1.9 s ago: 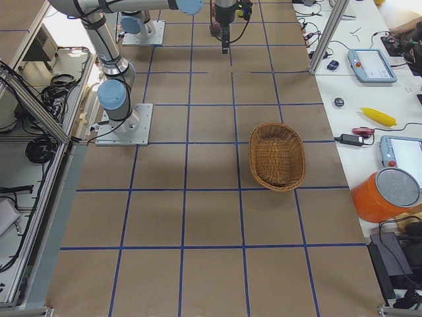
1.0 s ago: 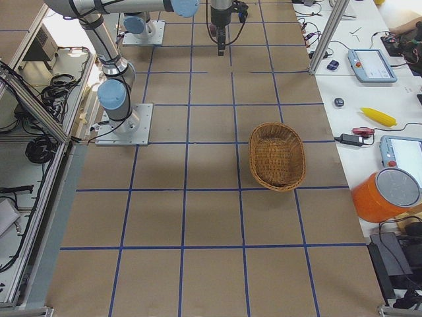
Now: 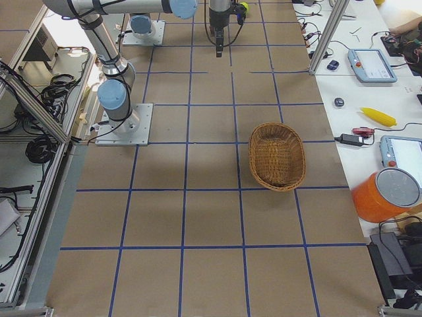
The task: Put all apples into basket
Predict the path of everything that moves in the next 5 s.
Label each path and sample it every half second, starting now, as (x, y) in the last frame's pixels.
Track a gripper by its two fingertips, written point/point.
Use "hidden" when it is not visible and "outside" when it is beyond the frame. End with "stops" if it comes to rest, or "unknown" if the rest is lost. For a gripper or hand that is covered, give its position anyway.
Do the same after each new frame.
dark red apple: (215, 30) hidden hidden hidden hidden (229, 68) stops
robot's left gripper: (216, 17)/(217, 26) (216, 22)/(217, 31) (217, 23)/(218, 31) (223, 27)/(226, 34) (227, 45)/(233, 51) (228, 60)/(233, 66) (230, 53)/(237, 60) (231, 24)/(235, 32) (226, 4)/(226, 12) outside/(221, 3) outside/(217, 7)
robot's right gripper: (218, 43)/(219, 57) (218, 44)/(219, 57) (218, 44)/(219, 57) (218, 44)/(219, 57) (218, 46)/(218, 60) (218, 48)/(218, 62) (220, 50)/(220, 63) (230, 53)/(232, 66) (235, 48)/(240, 59) (230, 57)/(235, 68) (228, 59)/(233, 70)

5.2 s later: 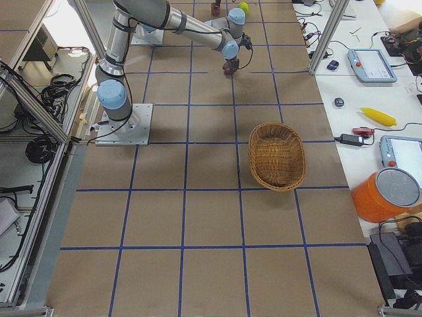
dark red apple: (229, 68) (241, 80) (253, 92) (265, 104) (273, 134) (280, 165) (282, 170) (284, 175) stops
red-yellow apple: (216, 9) (220, 9) (223, 9) (227, 10) (230, 32) (232, 54) (232, 59) (231, 65) stops
robot's left gripper: (217, 2)/(215, 9) (215, 6)/(214, 13) (216, 6)/(215, 12) (225, 8)/(227, 14) (229, 25)/(233, 32) (229, 51)/(235, 58) (227, 63)/(233, 70) (232, 53)/(239, 61) (236, 31)/(242, 38) (234, 10)/(237, 18) outside/(236, 4)
robot's right gripper: (227, 60)/(232, 71) (228, 62)/(233, 72) (240, 62)/(243, 72) (264, 94)/(265, 106) (277, 138)/(280, 151) (279, 158)/(281, 171) (278, 162)/(281, 179) (280, 152)/(283, 168) (272, 98)/(276, 113) (254, 61)/(258, 73) (237, 50)/(242, 61)

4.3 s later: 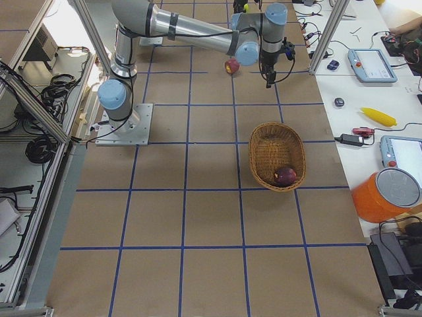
red-yellow apple: (231, 66) (231, 66) (231, 66) (233, 66) (239, 65) (245, 63) (260, 77) (279, 110) (283, 143) (278, 157) (279, 159)
green apple: (243, 9) hidden hidden hidden hidden hidden hidden (233, 42) (231, 59) (230, 65) (230, 65)
robot's left gripper: (235, 18)/(238, 26) (235, 1)/(236, 8) outside/(239, 3) (244, 4)/(243, 10) (245, 7)/(244, 14) (243, 10)/(242, 15) (237, 20)/(238, 26) (234, 40)/(237, 47) (231, 59)/(234, 66) (230, 60)/(235, 69) (236, 46)/(240, 55)
robot's right gripper: (264, 74)/(268, 87) (242, 53)/(247, 64) (233, 53)/(239, 63) (231, 59)/(236, 69) (230, 63)/(236, 73) (238, 62)/(243, 70) (268, 72)/(270, 81) (280, 109)/(282, 120) (282, 145)/(286, 157) (278, 155)/(281, 168) (273, 137)/(277, 154)

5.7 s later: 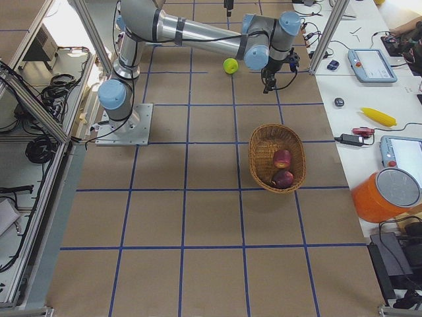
green apple: (230, 65) (230, 65) (230, 65) (231, 65) (233, 63) (234, 62) (243, 68) (260, 84) (269, 103) (271, 125) (272, 138)
robot's left gripper: (226, 9)/(229, 17) outside/(219, 2) outside outside stops
robot's right gripper: (264, 78)/(265, 93) (249, 61)/(250, 73) (235, 55)/(236, 66) (231, 56)/(234, 66) (230, 61)/(233, 71) (231, 64)/(233, 71) (245, 58)/(247, 66) (267, 84)/(268, 94) (272, 117)/(273, 127) (274, 130)/(276, 141) (272, 132)/(275, 145)

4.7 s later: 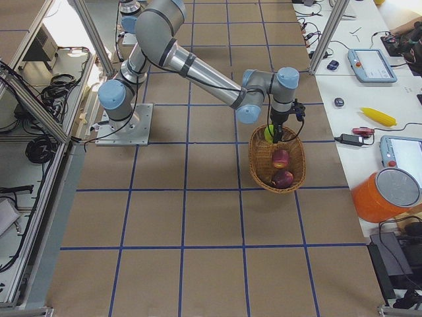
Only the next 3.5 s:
robot's right gripper: (273, 131)/(275, 142) (272, 131)/(275, 145) (260, 104)/(263, 119) (241, 66)/(242, 80) (228, 50)/(228, 64) (222, 47)/(222, 60) stops

